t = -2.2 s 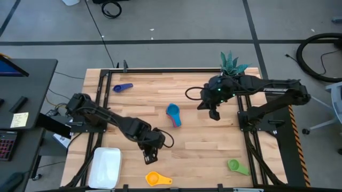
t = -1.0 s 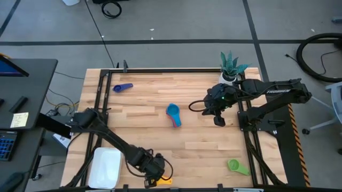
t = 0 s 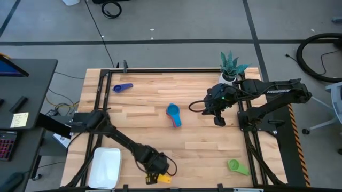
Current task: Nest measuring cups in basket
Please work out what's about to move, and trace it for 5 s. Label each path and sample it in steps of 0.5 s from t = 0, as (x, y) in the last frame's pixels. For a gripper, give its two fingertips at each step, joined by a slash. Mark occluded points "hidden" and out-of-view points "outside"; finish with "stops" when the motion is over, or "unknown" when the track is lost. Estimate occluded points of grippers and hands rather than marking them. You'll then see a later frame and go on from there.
yellow measuring cup: (158, 178) (150, 150) (152, 119) (167, 106) (172, 113) (174, 115) stops
robot's left gripper: (153, 170)/(153, 170) (148, 142)/(148, 143) (153, 110)/(153, 110) (171, 94)/(171, 94) (175, 104)/(175, 105) (177, 107)/(177, 107) (177, 107)/(176, 108) (178, 102)/(176, 103) (185, 89)/(184, 91) (176, 87)/(176, 90) (171, 103)/(171, 106)
robot's right gripper: (203, 115)/(203, 115) (202, 115)/(202, 115) (201, 107)/(201, 107) (206, 98)/(206, 98) (206, 95)/(206, 94) (207, 95)/(207, 95) (207, 95)/(207, 95) (207, 95)/(207, 95) (212, 99)/(212, 99) (231, 113)/(231, 113) (245, 131)/(245, 131)

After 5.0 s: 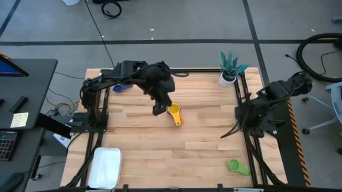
green measuring cup: (238, 167) (238, 167) (238, 167) (238, 167) (237, 167) (228, 159) (208, 139) (187, 119) (178, 112) stops
robot's left gripper: (171, 103)/(171, 106) (156, 119)/(156, 122) (148, 128)/(147, 131) (148, 128)/(147, 131) (150, 128)/(149, 131) (150, 128)/(149, 131) (145, 131)/(144, 133) (140, 132)/(139, 134) (141, 130)/(141, 133) stops
robot's right gripper: (245, 131)/(245, 131) (239, 141)/(238, 137) (237, 157)/(236, 153) (235, 164)/(234, 159) (230, 163)/(229, 160) (221, 156)/(221, 156) (198, 135)/(198, 135) (181, 110)/(181, 110) (175, 107)/(175, 106) stops

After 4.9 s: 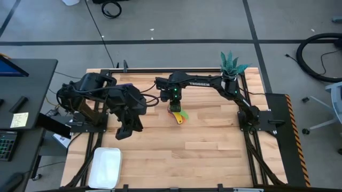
robot's left gripper: (142, 129)/(142, 131) (142, 129)/(142, 131) (142, 129)/(142, 131) (142, 129)/(142, 131) (142, 129)/(142, 131) (142, 129)/(142, 131) (142, 129)/(142, 131) (143, 129)/(142, 131) (142, 129)/(142, 132) (140, 134)/(139, 137) (139, 136)/(138, 139)
robot's right gripper: (174, 108)/(174, 105) (174, 109)/(174, 104) (174, 106)/(174, 106) (172, 107)/(172, 104) (176, 109)/(176, 104) (173, 103)/(173, 102) (181, 100)/(181, 100) (176, 100)/(177, 99) (177, 103)/(177, 103) (179, 106)/(179, 106) (176, 107)/(178, 106)

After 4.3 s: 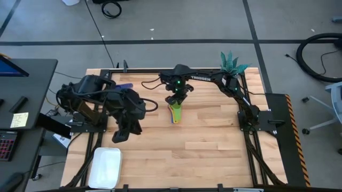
robot's left gripper: (141, 132)/(140, 135) (139, 136)/(138, 139) (139, 136)/(138, 138) (147, 115)/(147, 118) (149, 84)/(151, 86) (142, 62)/(142, 62) (122, 68)/(122, 68) (111, 85)/(111, 85) (116, 88)/(120, 90) (115, 91)/(119, 92) (118, 91)/(122, 93)
robot's right gripper: (179, 105)/(180, 105) (176, 107)/(178, 105) (180, 106)/(183, 104) (180, 99)/(181, 98) (203, 83)/(202, 80) (224, 76)/(224, 72) (226, 74)/(226, 70) (225, 69)/(226, 65) (224, 67)/(224, 62) (223, 63)/(223, 59) (222, 61)/(222, 56)

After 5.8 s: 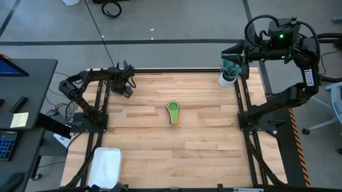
purple measuring cup: (122, 89) (120, 87) (130, 78) (159, 90) (170, 102) (174, 109) (175, 111) stops
robot's left gripper: (117, 91)/(120, 93) (117, 92)/(117, 93) (126, 84)/(126, 84) (152, 84)/(151, 85) (165, 101)/(165, 102) (171, 108)/(171, 109) (171, 107)/(170, 108) (171, 104)/(169, 106) (170, 95)/(170, 98) (166, 101)/(166, 102) (155, 106)/(155, 106)
robot's right gripper: (221, 57)/(221, 53) (221, 57)/(221, 53) (221, 57)/(221, 53) (221, 58)/(221, 53) (221, 59)/(222, 55) (222, 60)/(222, 56) (222, 60)/(222, 56) (222, 61)/(222, 57) (215, 69)/(216, 65) (203, 86)/(203, 85) (194, 93)/(194, 93)

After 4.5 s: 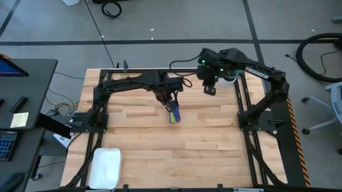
robot's left gripper: (166, 101)/(166, 102) (155, 106)/(155, 106) (159, 128)/(159, 128) (167, 125)/(167, 125) (169, 123)/(169, 123) (171, 121)/(171, 121) (172, 120)/(172, 120) (170, 119)/(170, 119) stops
robot's right gripper: (203, 86)/(203, 85) (194, 93)/(194, 93) (194, 101)/(194, 101) (188, 108)/(188, 108) (185, 111)/(185, 111) (178, 115)/(178, 115) (176, 118)/(176, 117) (177, 118)/(177, 118) (177, 118)/(177, 118) (178, 121)/(178, 121) (181, 117)/(181, 117)

